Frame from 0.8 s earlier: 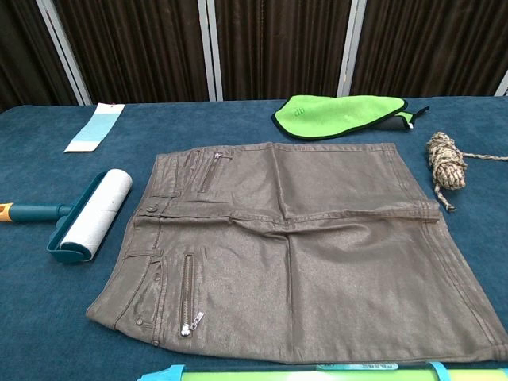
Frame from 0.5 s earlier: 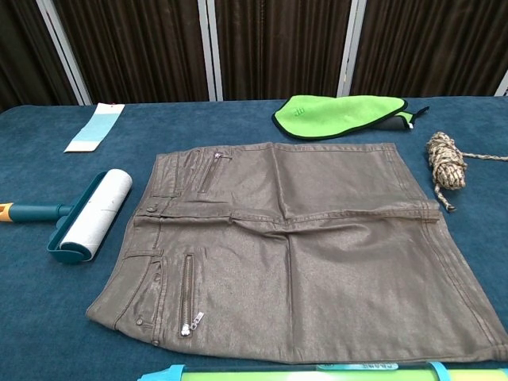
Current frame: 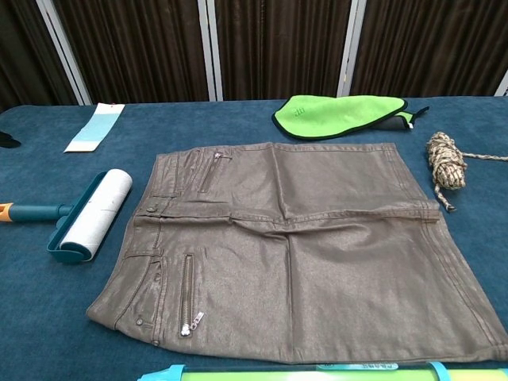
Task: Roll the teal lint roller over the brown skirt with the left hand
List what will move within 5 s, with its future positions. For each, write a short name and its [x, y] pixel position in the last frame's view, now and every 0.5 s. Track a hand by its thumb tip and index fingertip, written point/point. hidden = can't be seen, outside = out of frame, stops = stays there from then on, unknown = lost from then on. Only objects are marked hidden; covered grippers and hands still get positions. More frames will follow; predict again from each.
teal lint roller: [76, 215] [76, 215] [76, 215] [79, 210] [87, 195] [124, 178] [192, 182] [241, 212] [213, 207] [190, 200] [191, 202]
left robot hand: [0, 194]/[21, 144] [43, 214]/[78, 168] [47, 218]/[78, 181] [50, 216]/[74, 191] [54, 201]/[68, 193] [88, 176]/[96, 177] [157, 169]/[165, 168] [208, 192]/[217, 189] [182, 188]/[191, 186] [160, 182]/[169, 181] [160, 185]/[170, 183]

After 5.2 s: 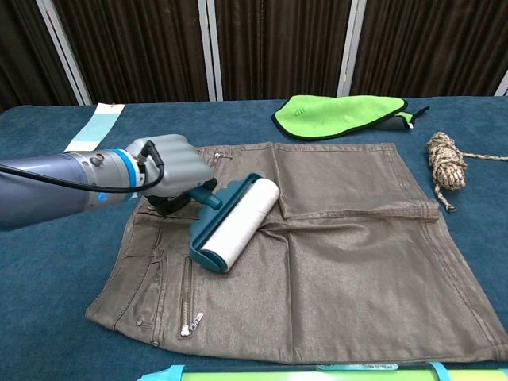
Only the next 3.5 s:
teal lint roller: [222, 215] [268, 234] [281, 241] [216, 207] [150, 190] [107, 189] [85, 200] [84, 202]
left robot hand: [190, 198]/[200, 195] [235, 218]/[245, 216] [248, 223]/[260, 222] [187, 190]/[197, 188] [121, 177]/[131, 175] [70, 180]/[88, 171] [34, 195]/[84, 159] outside

